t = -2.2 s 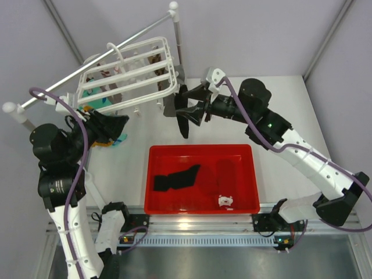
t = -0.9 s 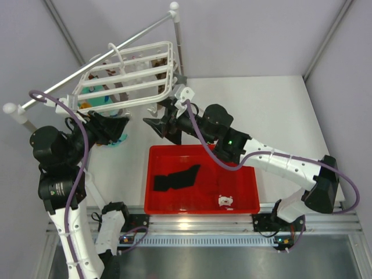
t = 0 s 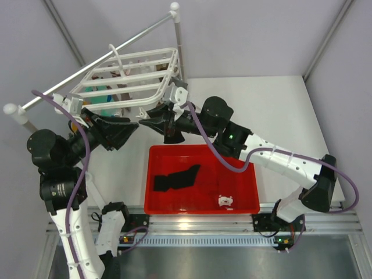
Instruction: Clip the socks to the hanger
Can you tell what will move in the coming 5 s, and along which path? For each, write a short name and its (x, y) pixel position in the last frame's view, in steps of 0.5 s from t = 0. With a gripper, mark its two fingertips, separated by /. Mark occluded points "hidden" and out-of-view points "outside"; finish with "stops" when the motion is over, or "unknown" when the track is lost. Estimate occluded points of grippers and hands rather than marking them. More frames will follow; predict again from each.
white clip hanger: (126, 81) (123, 82) (120, 81) (120, 81) (120, 81) (118, 78) stops
black sock: (173, 119) (169, 124) (167, 125) (162, 126) (162, 126) (163, 125) (160, 124) (162, 124) (166, 125) stops
robot's left gripper: (129, 118)/(137, 122) (130, 114)/(136, 118) (134, 118)/(136, 120) (134, 118)/(136, 119) (134, 116)/(134, 116) (133, 114)/(133, 114) (131, 114)/(132, 114) (126, 119)/(133, 118) (128, 116)/(134, 114) (128, 110)/(132, 109) (129, 111)/(133, 109)
robot's right gripper: (139, 120)/(141, 114) (137, 125)/(138, 120) (136, 123)/(137, 119) (136, 125)/(137, 121) (136, 127)/(136, 123) (136, 124)/(138, 115) (134, 121)/(135, 119) (135, 119)/(136, 116) stops

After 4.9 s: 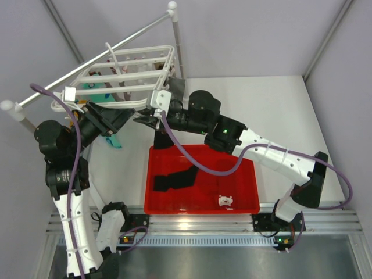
black sock: (177, 179) (177, 179) (177, 179) (177, 179) (177, 179) (177, 179) (173, 177) (163, 167) (163, 155) (162, 146) (162, 137)
robot's left gripper: (129, 111)/(133, 108) (131, 110)/(133, 109) (132, 110)/(132, 110) (133, 110)/(133, 110) (132, 110)/(132, 110) (133, 112)/(133, 112) (134, 112)/(134, 112) (134, 114)/(134, 114) (135, 117)/(135, 117) stops
robot's right gripper: (134, 117)/(135, 114) (134, 118)/(135, 115) (134, 127)/(137, 111) (169, 153)/(176, 125) (170, 178)/(170, 165) (162, 189)/(161, 179) (158, 185)/(158, 183) (158, 162)/(158, 161) (164, 137)/(164, 136) (164, 126)/(165, 125) (161, 122)/(161, 121)

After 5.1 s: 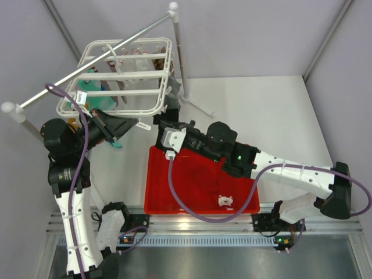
black sock: (167, 127) (167, 126) (168, 126) (168, 126) (166, 126) (166, 125) (172, 122) (174, 119) (171, 121) (169, 124) (170, 126)
black sock: (162, 135) (161, 137) (159, 140) (156, 141) (155, 140) (156, 137) (158, 136) (159, 137) (158, 136) (159, 137) (151, 139)
robot's left gripper: (136, 119)/(136, 119) (136, 119)/(136, 119) (136, 119)/(136, 119) (136, 119)/(136, 119) (134, 119)/(138, 118) (128, 120)/(135, 120) (114, 121)/(123, 120) (113, 115)/(124, 114) (119, 114)/(128, 115) (121, 113)/(123, 112) (127, 118)/(129, 118)
robot's right gripper: (160, 122)/(161, 121) (159, 124)/(159, 123) (155, 130)/(155, 129) (151, 131)/(151, 130) (150, 130)/(150, 129) (152, 126)/(152, 126) (154, 124)/(154, 123) (154, 125)/(155, 124) (152, 123)/(152, 122) (152, 125)/(152, 124) (150, 131)/(152, 120)

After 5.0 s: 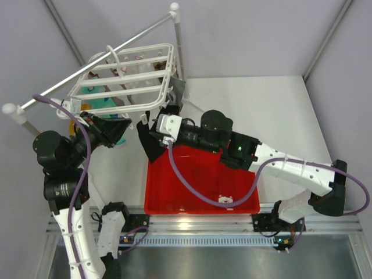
white clip hanger: (119, 80) (120, 81) (119, 81) (118, 82) (117, 83) (115, 84) (115, 84) (115, 83) stops
robot's left gripper: (127, 118)/(129, 118) (123, 119)/(125, 119) (121, 120)/(123, 120) (119, 120)/(122, 120) (118, 122)/(123, 121) (119, 122)/(122, 122) (119, 117)/(121, 117) (117, 120)/(118, 119) (116, 123)/(117, 121) stops
robot's right gripper: (150, 131)/(152, 120) (143, 129)/(145, 121) (127, 138)/(129, 131) (122, 131)/(125, 124) (123, 128)/(124, 126) (126, 131)/(126, 130) (124, 129)/(126, 120) (123, 126)/(126, 117) (120, 130)/(122, 121) (121, 131)/(122, 123) (121, 124)/(122, 121)

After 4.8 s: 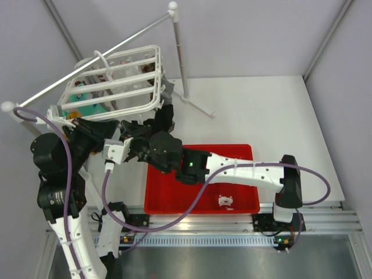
black sock: (164, 124) (166, 124) (167, 120) stops
black sock: (148, 141) (154, 140) (160, 133) (158, 135) (156, 133) (159, 131) (160, 131) (155, 134) stops
robot's left gripper: (116, 123)/(117, 121) (117, 126)/(124, 121) (117, 121)/(126, 118) (119, 115)/(126, 113) (122, 114)/(126, 113) (124, 113)/(126, 112) (124, 114)/(126, 113) (124, 116)/(128, 114) (126, 115)/(126, 115) stops
robot's right gripper: (121, 125)/(122, 122) (127, 126)/(128, 122) (129, 123)/(131, 119) (130, 126)/(131, 123) (131, 125)/(132, 122) (131, 129)/(134, 117) (131, 124)/(132, 121) (131, 124)/(132, 120) (131, 126)/(133, 119) (153, 150)/(159, 125) (209, 184)/(208, 162)

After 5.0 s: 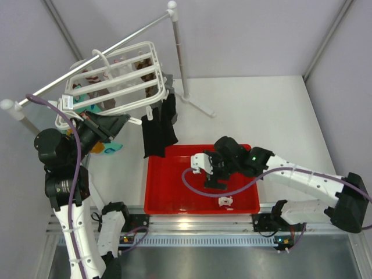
red sock with white pattern: (226, 185) (225, 185) (223, 185) (214, 182) (217, 183) (220, 184) stops
robot's right gripper: (210, 185)/(209, 165) (202, 183)/(201, 167) (195, 176)/(195, 175) (182, 156)/(182, 155) (202, 163)/(202, 162) (204, 155)/(205, 154) (183, 152)/(184, 152) (204, 158)/(209, 158) (207, 171)/(214, 155) (198, 188)/(193, 171) (189, 179)/(184, 165)

